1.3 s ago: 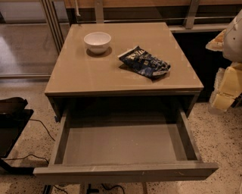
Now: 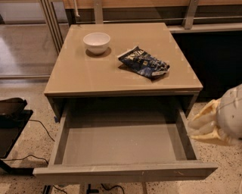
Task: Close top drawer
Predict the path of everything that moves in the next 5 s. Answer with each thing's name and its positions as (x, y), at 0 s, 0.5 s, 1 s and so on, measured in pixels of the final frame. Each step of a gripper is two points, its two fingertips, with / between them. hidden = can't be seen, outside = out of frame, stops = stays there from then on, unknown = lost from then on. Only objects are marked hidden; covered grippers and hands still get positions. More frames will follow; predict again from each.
gray top drawer: (124, 139) (124, 139) (124, 139) (124, 139) (124, 139) (124, 139) (124, 139) (124, 139) (124, 130) (124, 123) (124, 115)
robot gripper with yellow fingers: (188, 124)/(189, 135) (182, 136)/(183, 145) (176, 148)/(177, 156) (169, 162)/(170, 167) (163, 177)/(163, 182) (164, 178)/(164, 183) (164, 178)/(164, 183) (165, 173)/(164, 189) (169, 158)/(169, 192) (164, 147)/(163, 163) (163, 138)/(162, 145)

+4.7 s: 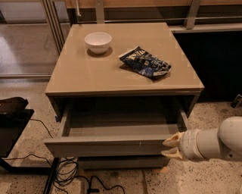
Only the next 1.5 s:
gray top drawer: (124, 120) (124, 113) (124, 108) (124, 107)
robot gripper with yellow fingers: (163, 143)/(161, 153) (163, 135)/(162, 140) (161, 132)/(161, 136) (163, 126)/(161, 145)

